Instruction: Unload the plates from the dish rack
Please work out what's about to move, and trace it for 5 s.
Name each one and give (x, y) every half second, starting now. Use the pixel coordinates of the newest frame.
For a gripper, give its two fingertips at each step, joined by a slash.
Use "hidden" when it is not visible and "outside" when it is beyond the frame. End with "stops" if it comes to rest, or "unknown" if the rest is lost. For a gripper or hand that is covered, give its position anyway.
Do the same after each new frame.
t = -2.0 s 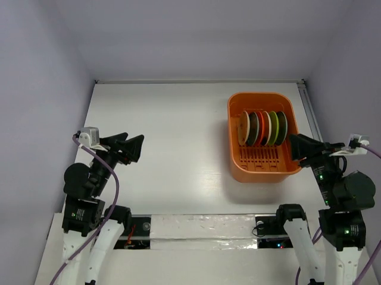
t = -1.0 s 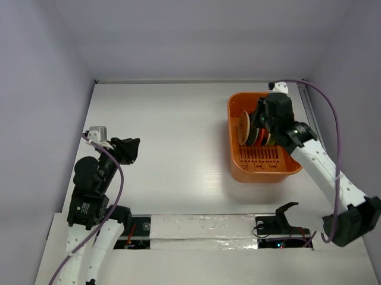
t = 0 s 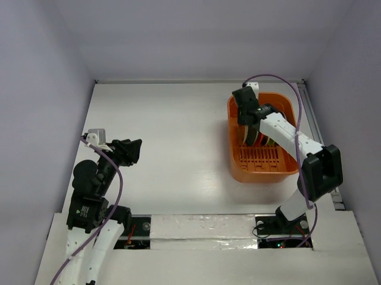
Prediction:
cream plate with small motifs: (242, 128) (238, 123) (242, 107) (170, 116) (160, 133) (160, 141) (164, 143) stops
blue patterned plate: (252, 128) (252, 128) (252, 128) (252, 128) (252, 128) (252, 128) hidden (252, 128) (252, 128) (251, 128) (249, 120)
right gripper: (240, 121)/(245, 121) (236, 117)/(239, 117) (245, 106)/(248, 105) (181, 115)/(182, 112) (169, 131)/(170, 127) (170, 142)/(170, 137) (199, 129)/(200, 122) (245, 122)/(251, 121) (247, 123)/(254, 123) (247, 122)/(251, 122) (248, 117)/(252, 116)

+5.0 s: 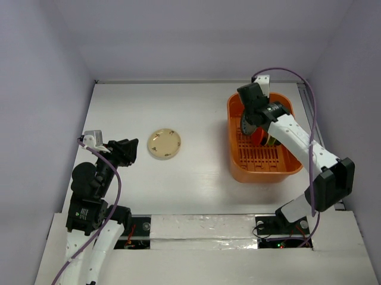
blue patterned plate: (249, 120) (236, 98) (161, 134) (161, 137) (164, 141) stops
orange plate: (258, 128) (258, 128) (258, 128) (258, 128) (258, 128) (258, 128) (258, 128) (258, 128) (257, 125) (260, 108) (227, 94)
right gripper: (248, 117)/(252, 116) (247, 107)/(249, 103) (174, 132)/(174, 128) (174, 136)/(172, 132) (176, 140)/(174, 135) (196, 133)/(198, 127) (253, 122)/(259, 121) (253, 124)/(259, 123) (254, 122)/(258, 121) (262, 113)/(265, 111) (242, 104)/(240, 97)

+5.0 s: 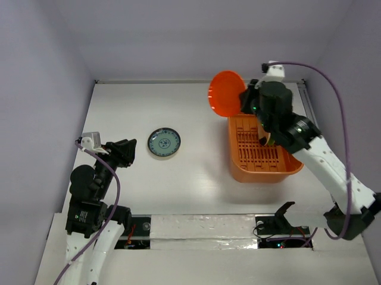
orange plate: (227, 94) (173, 132) (164, 138) (164, 141) stops
cream plate with dark patch: (265, 128) (265, 128) (265, 128) (265, 128) (265, 128) (265, 128) (264, 127) (246, 121) (204, 109) (169, 131) (164, 139)
right gripper: (242, 104)/(240, 97) (186, 133)/(183, 129) (176, 139)/(171, 135) (185, 139)/(182, 133) (231, 127)/(234, 123) (259, 122)/(265, 121) (258, 123)/(263, 123) (245, 120)/(248, 118) (214, 114)/(213, 109) (180, 134)/(177, 130) (174, 143)/(169, 139)

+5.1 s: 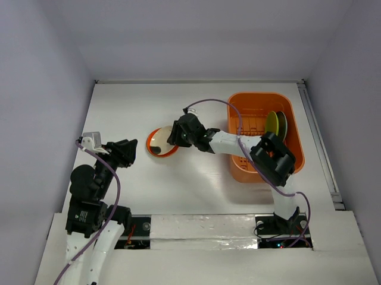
lime green plate: (272, 128) (272, 128) (272, 128) (272, 128) (270, 126) (259, 113) (216, 102) (169, 133) (165, 139) stops
right gripper: (173, 144)/(168, 141) (182, 141)/(181, 134) (263, 124)/(268, 123) (265, 127)/(271, 126) (264, 125)/(269, 125) (258, 118)/(261, 116) (228, 114)/(226, 109) (182, 137)/(178, 134) (181, 140)/(176, 137) (200, 133)/(198, 126) (259, 126)/(264, 124)

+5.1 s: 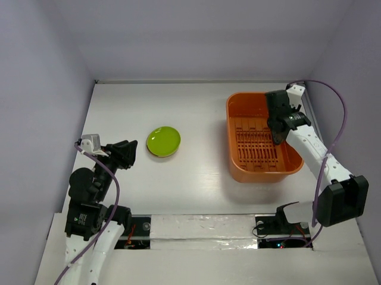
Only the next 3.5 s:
blue patterned plate: (279, 128) (277, 125) (274, 109) (225, 118) (165, 134) (164, 139) stops
left gripper: (127, 141)/(138, 141) (128, 140)/(138, 141) (128, 140)/(138, 140) (128, 140)/(138, 140) (128, 140)/(138, 140) (127, 140)/(138, 140) (126, 140)/(139, 140) (114, 132)/(134, 131)
right gripper: (271, 124)/(277, 123) (272, 121)/(277, 120) (275, 112)/(278, 110) (233, 122)/(233, 120) (180, 137)/(177, 134) (179, 142)/(172, 140) (185, 138)/(171, 135) (289, 124)/(285, 118)

